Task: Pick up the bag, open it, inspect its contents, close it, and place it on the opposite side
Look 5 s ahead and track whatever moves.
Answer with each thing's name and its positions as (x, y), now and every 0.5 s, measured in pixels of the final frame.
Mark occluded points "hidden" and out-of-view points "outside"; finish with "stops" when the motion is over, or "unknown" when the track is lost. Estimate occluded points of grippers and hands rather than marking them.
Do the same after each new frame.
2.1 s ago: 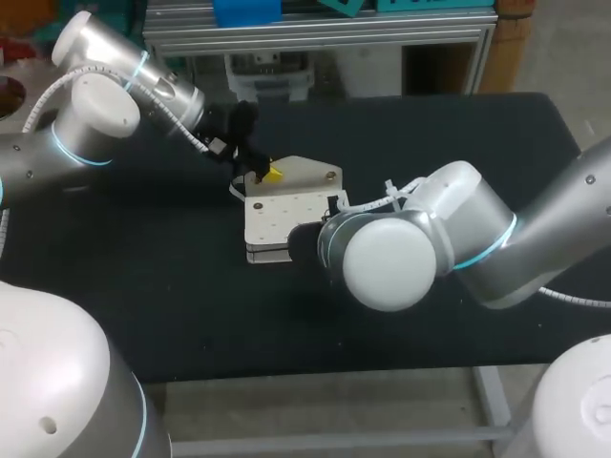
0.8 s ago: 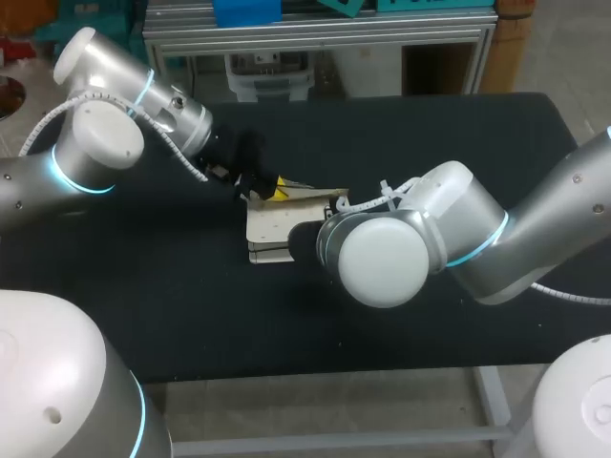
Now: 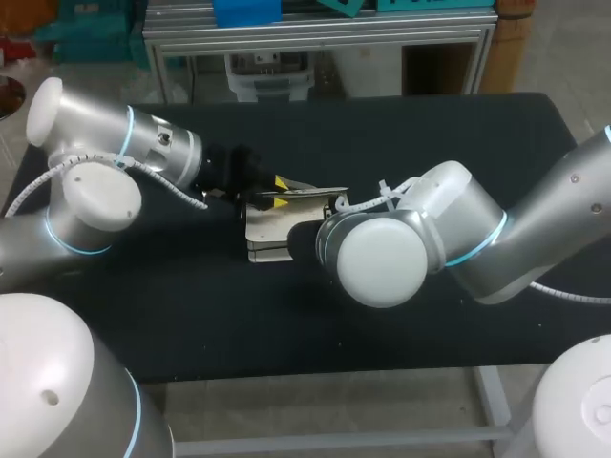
robot's left gripper: (280, 194) (282, 206) (282, 219) (280, 212) (283, 214) (282, 213) (284, 209) (287, 210) (278, 221) (285, 219) (286, 220)

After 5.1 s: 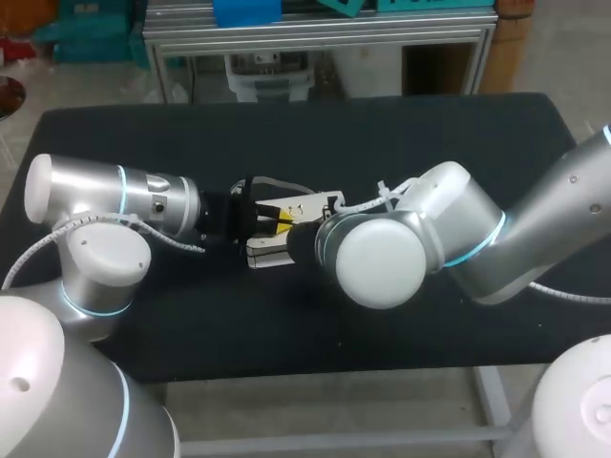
robot's left gripper: (285, 221) (287, 221) (282, 217) (266, 204) (251, 194) (252, 190) (246, 185) (228, 187) (231, 186) (229, 179) (220, 178)
robot's right gripper: (329, 231) (329, 231) (328, 231) (329, 230) (324, 223) (339, 200) (349, 167) (365, 156) (366, 154) (365, 148) (379, 155)

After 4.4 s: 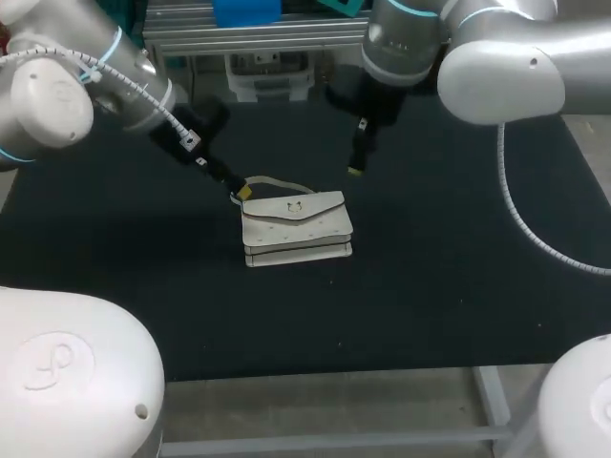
robot's left gripper: (231, 182) (221, 177) (220, 181) (219, 192) (227, 205) (229, 203) (230, 204) (242, 208) (247, 209) (250, 217) (252, 220)
robot's right gripper: (364, 148) (376, 153) (378, 159) (377, 164) (368, 181) (362, 185) (359, 183) (342, 195) (336, 196) (334, 204) (337, 208)

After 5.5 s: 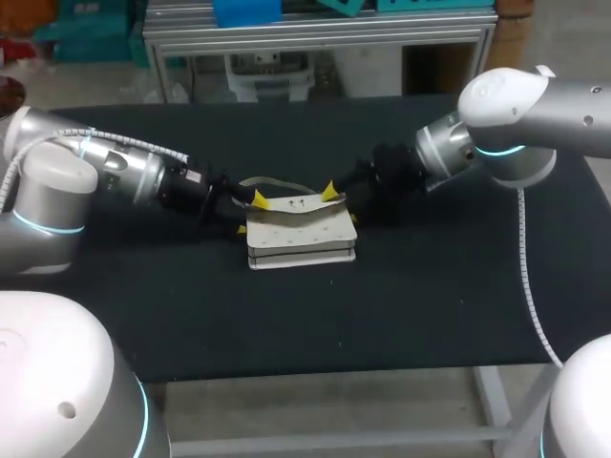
robot's left gripper: (256, 215) (254, 209) (257, 212) (253, 218) (256, 220) (254, 217) (258, 213) (256, 220) (258, 214) (256, 215) (241, 214)
robot's right gripper: (336, 209) (340, 206) (338, 208) (341, 213) (341, 210) (342, 207) (344, 207) (345, 214) (342, 208) (343, 212) (345, 219)

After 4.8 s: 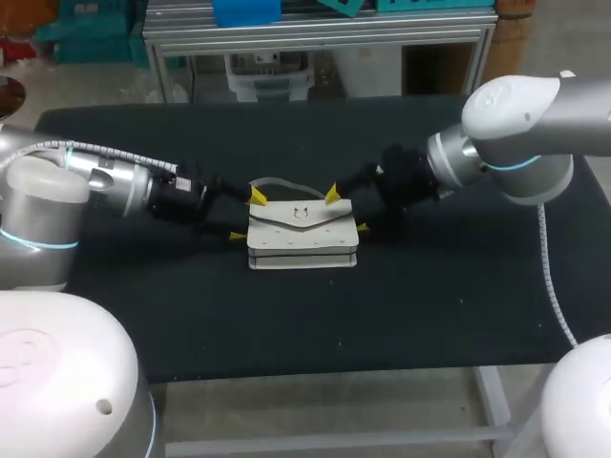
white handbag: (302, 232) (294, 235) (293, 235) (292, 234) (302, 231) (329, 220) (340, 216) (390, 194) (439, 176) (465, 162) (486, 150)
robot's left gripper: (249, 215) (232, 213) (222, 213) (215, 213) (210, 214) (186, 202) (184, 195) (159, 175) (145, 162) (139, 157) (135, 153)
robot's right gripper: (344, 214) (343, 228) (342, 234) (342, 237) (348, 236) (379, 218) (380, 217) (444, 187) (489, 171) (517, 151) (524, 146)

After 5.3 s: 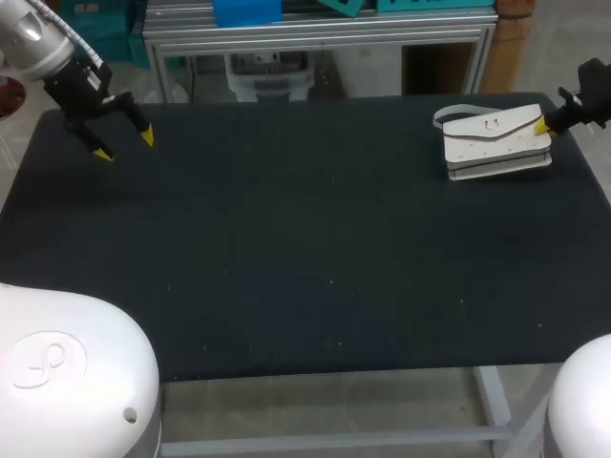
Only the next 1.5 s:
white handbag: (496, 142) (516, 131) (518, 126) (516, 122)
robot's right gripper: (541, 132) (562, 120) (565, 115) (559, 109)

